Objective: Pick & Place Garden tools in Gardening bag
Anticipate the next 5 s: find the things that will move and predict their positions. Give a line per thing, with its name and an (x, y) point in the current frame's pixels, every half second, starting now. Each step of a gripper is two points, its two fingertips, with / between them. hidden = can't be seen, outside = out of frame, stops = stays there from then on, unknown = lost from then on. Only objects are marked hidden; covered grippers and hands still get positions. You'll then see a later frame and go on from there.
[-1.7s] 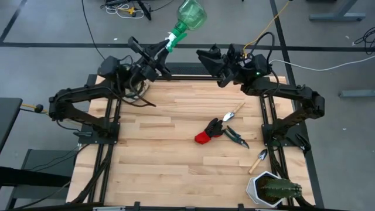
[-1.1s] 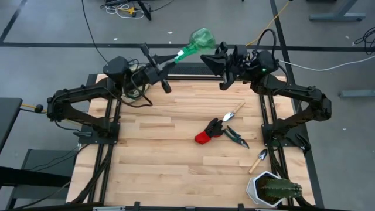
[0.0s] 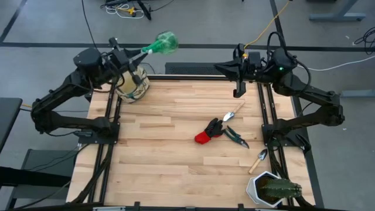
green spray bottle: (162, 44) (157, 50) (151, 53) (143, 52) (136, 63) (132, 69) (132, 72) stops
robot's left gripper: (146, 50)/(147, 53) (143, 57)/(144, 59) (138, 53)/(140, 55) (134, 49)/(136, 51) (124, 59)/(126, 61) (126, 63)/(128, 64) (129, 64)/(131, 65) stops
robot's right gripper: (214, 65)/(214, 65) (221, 67)/(221, 67) (221, 69)/(221, 69) (221, 69)/(221, 69) (220, 70)/(220, 70) stops

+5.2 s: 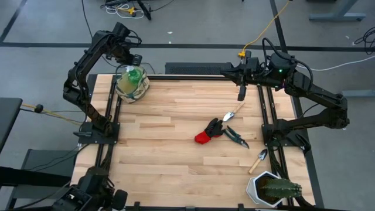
robot's left gripper: (130, 65)/(132, 65) (130, 63)/(132, 64) (129, 61)/(133, 62) (134, 62)/(138, 63) (140, 61)/(143, 63) (147, 69)/(150, 72) (158, 78)/(159, 81) (169, 95)/(170, 97) (169, 105)/(170, 107) (158, 99)/(158, 101) (156, 98)/(157, 100)
robot's right gripper: (220, 72)/(220, 72) (220, 72)/(220, 72) (220, 72)/(220, 72) (220, 71)/(220, 71) (221, 69)/(221, 69) (221, 69)/(221, 69) (221, 71)/(221, 71) (221, 73)/(221, 73) (222, 85)/(222, 85) (225, 95)/(225, 95) (226, 105)/(226, 105)

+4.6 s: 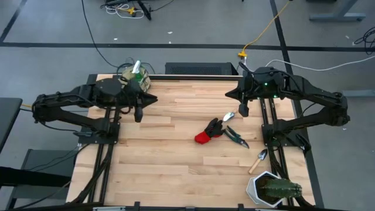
robot's right gripper: (226, 96)/(226, 96) (226, 106)/(226, 106) (228, 109)/(228, 109) (232, 110)/(232, 110) (233, 107)/(235, 106) (241, 106)/(244, 106) (243, 104)/(247, 105) (239, 104)/(249, 106) stops

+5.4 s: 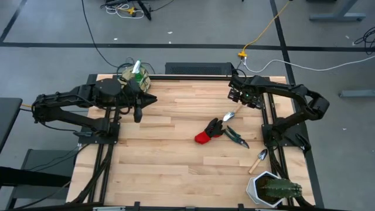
small trowel with wooden handle: (233, 112) (233, 112) (233, 112) (233, 112) (236, 114) (236, 114) (235, 113) (234, 110) (232, 105) (227, 95) (223, 88)
robot's right gripper: (238, 103)/(247, 106) (236, 108)/(244, 112) (236, 107)/(243, 112) (237, 108)/(242, 111) (238, 109)/(240, 110) (238, 109)/(240, 110) (238, 109)/(240, 110) (237, 104)/(238, 105) (235, 100)/(237, 101) (229, 88)/(230, 89) (226, 80)/(227, 81)

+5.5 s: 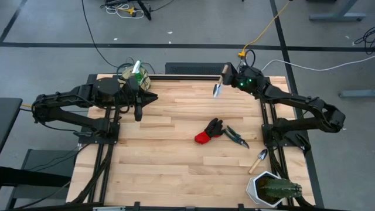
small trowel with wooden handle: (220, 81) (217, 80) (214, 78) (212, 75) (214, 65) (212, 70) (208, 84) (206, 94) stops
robot's left gripper: (157, 96)/(158, 98) (157, 96)/(158, 98) (157, 96)/(158, 98) (157, 96)/(158, 98) (157, 96)/(158, 98) (157, 96)/(158, 98) (158, 95)/(158, 97) (159, 93)/(160, 96) (159, 90)/(159, 93) (166, 90)/(166, 94) (172, 84)/(172, 95)
robot's right gripper: (222, 75)/(223, 75) (217, 72)/(218, 72) (214, 72)/(215, 72) (212, 70)/(213, 69) (214, 59)/(215, 57) (212, 63)/(213, 61) (207, 79)/(208, 77) (206, 91)/(206, 89) stops

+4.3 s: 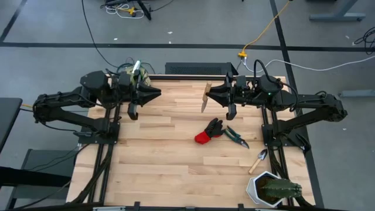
robot's left gripper: (162, 92)/(161, 94) (171, 86)/(171, 95) (173, 83)/(173, 94) (183, 78)/(183, 89) (198, 81)/(198, 92) (204, 82)/(205, 93) (208, 82)/(208, 93) (209, 83)/(209, 94) (209, 84)/(208, 95) (209, 86)/(208, 92) (209, 87)/(209, 91)

